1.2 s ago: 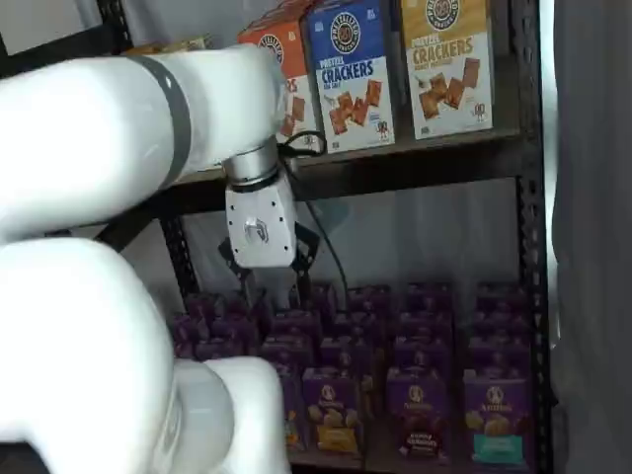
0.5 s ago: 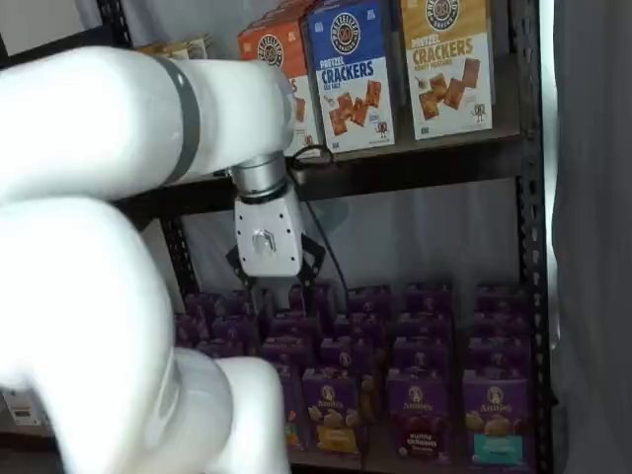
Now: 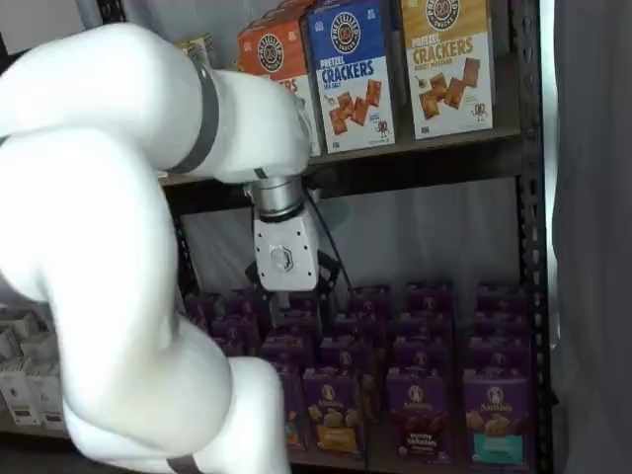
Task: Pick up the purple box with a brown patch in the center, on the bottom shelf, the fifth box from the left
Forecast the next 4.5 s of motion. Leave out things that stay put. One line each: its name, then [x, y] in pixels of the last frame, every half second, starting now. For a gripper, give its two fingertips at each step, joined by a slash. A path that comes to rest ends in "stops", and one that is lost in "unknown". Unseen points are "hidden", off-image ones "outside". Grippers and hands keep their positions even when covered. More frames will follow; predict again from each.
gripper: [278, 319]/[324, 319] [294, 334]/[339, 334] [312, 354]/[356, 354] [328, 364]/[370, 364] [342, 369]/[382, 370] [351, 378]/[391, 379] [362, 379]/[401, 379] [372, 373]/[410, 373] [381, 365]/[418, 365] [386, 360]/[422, 360]

